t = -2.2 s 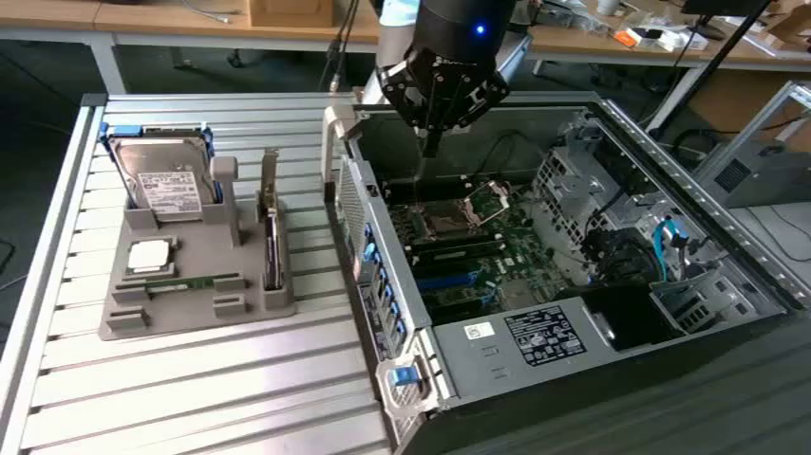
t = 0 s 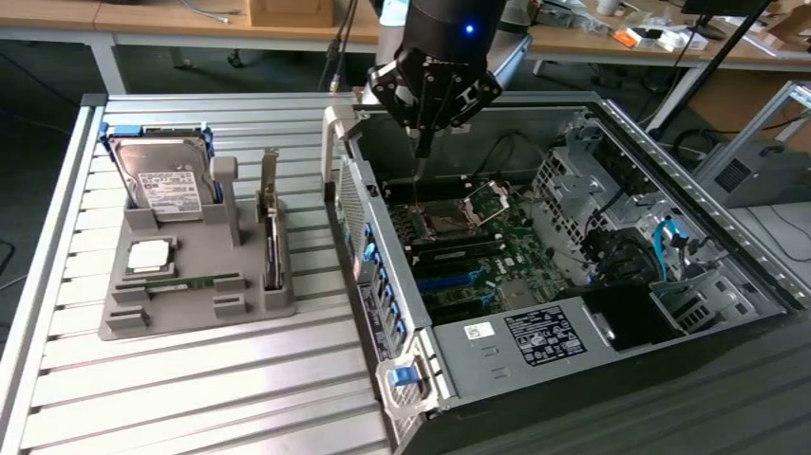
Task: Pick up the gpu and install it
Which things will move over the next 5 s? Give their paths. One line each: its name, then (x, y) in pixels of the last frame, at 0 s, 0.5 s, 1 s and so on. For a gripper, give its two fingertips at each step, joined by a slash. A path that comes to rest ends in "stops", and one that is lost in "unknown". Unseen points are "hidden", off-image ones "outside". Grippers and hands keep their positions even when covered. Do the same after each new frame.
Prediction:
black two-finger robot gripper: (418, 155)/(426, 155) (417, 155)/(425, 155) (416, 155)/(423, 155) (414, 155)/(422, 156) (412, 155)/(420, 156) (410, 155)/(418, 157) (408, 155)/(416, 157) (406, 155)/(414, 157) stops

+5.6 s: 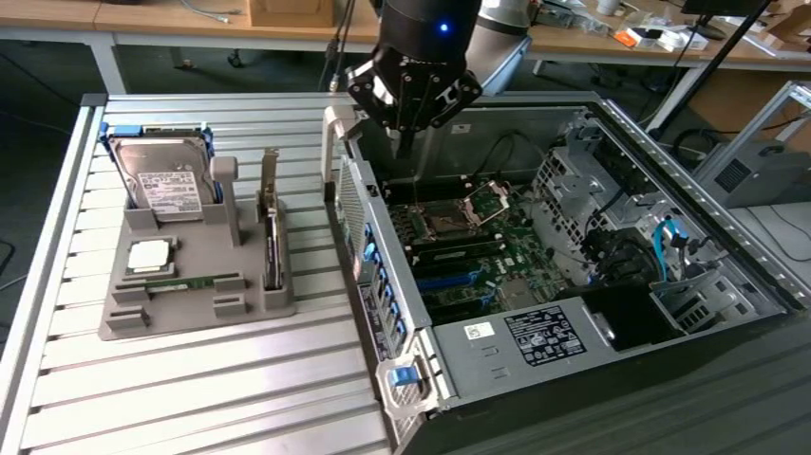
black two-finger robot gripper: (399, 157)/(407, 157) (398, 157)/(405, 157) (396, 157)/(404, 157) (394, 157)/(402, 157) (391, 157)/(399, 157) (389, 157)/(397, 158) (387, 157)/(394, 158) stops

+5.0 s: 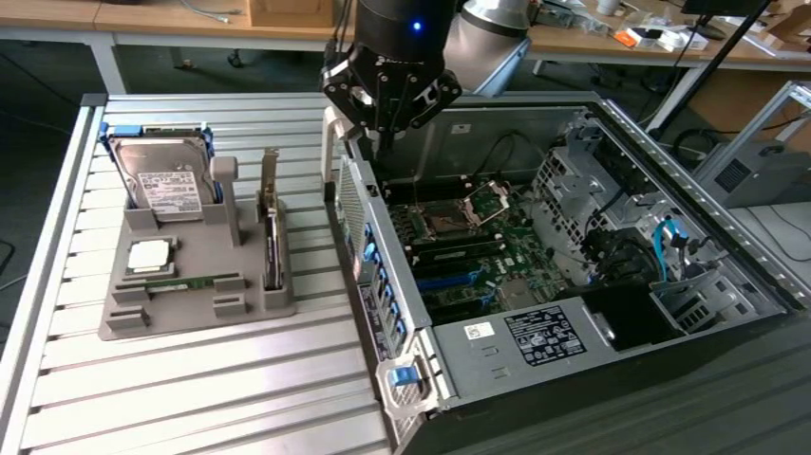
black two-finger robot gripper: (380, 158)/(388, 158) (378, 158)/(386, 158) (376, 158)/(384, 158) (375, 158)/(382, 158) (372, 158)/(380, 158) (370, 158)/(378, 158) (368, 159)/(375, 159) (365, 159)/(373, 159) (363, 159)/(371, 159) stops

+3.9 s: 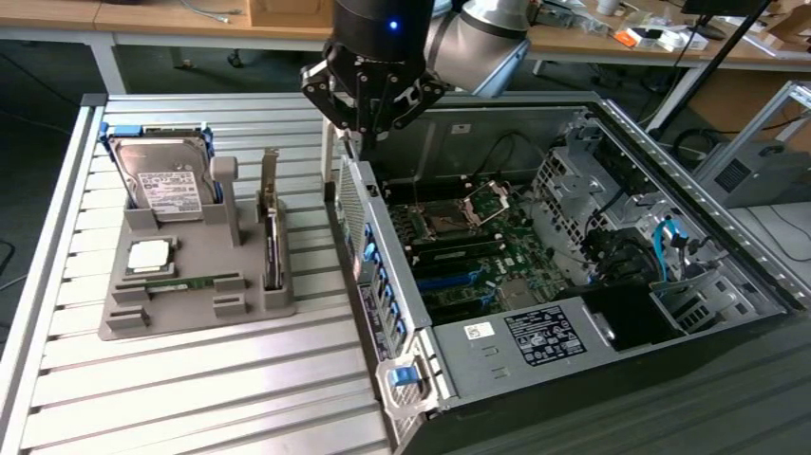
black two-finger robot gripper: (364, 159)/(371, 159) (361, 159)/(369, 159) (358, 159)/(366, 159) (355, 159)/(363, 159) (352, 160)/(359, 160) (347, 161)/(355, 161) (342, 161)/(350, 161) (338, 161)/(346, 161) (335, 161)/(343, 161) (331, 161)/(339, 161) (327, 162)/(335, 162)

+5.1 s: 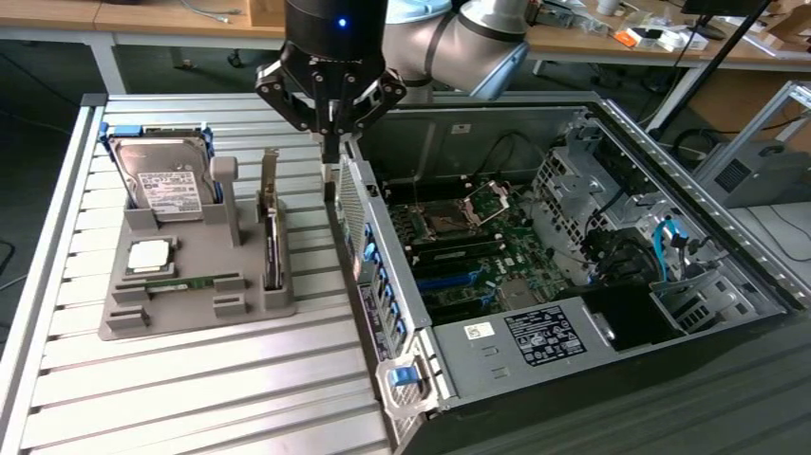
black two-finger robot gripper: (326, 162)/(335, 162) (323, 162)/(331, 162) (319, 162)/(327, 162) (316, 162)/(324, 162) (313, 162)/(320, 162) (309, 163)/(316, 163) (304, 163)/(313, 163) (300, 163)/(309, 163) (295, 164)/(304, 164) (291, 164)/(300, 164) (288, 164)/(297, 164)

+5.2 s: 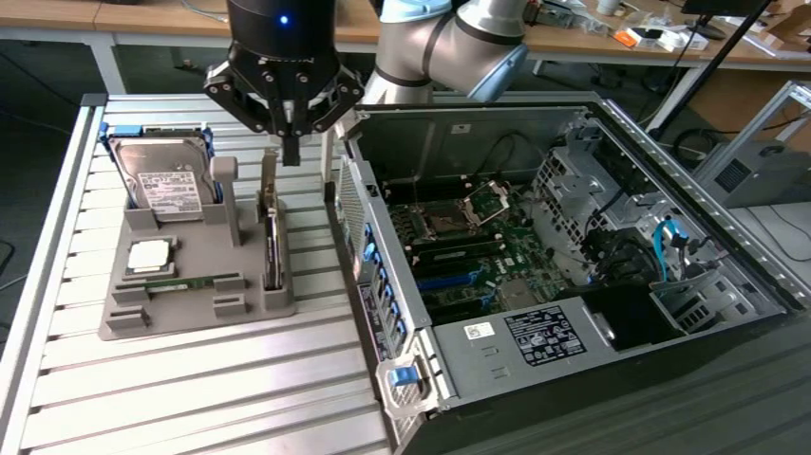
black two-finger robot gripper: (286, 164)/(295, 164) (282, 165)/(291, 164) (278, 166)/(287, 165) (274, 166)/(283, 166) (271, 166)/(280, 166) (268, 166)/(276, 166) (264, 166)/(272, 166) (260, 167)/(268, 166) (255, 167)/(264, 166) (250, 167)/(259, 166) (245, 168)/(254, 166)

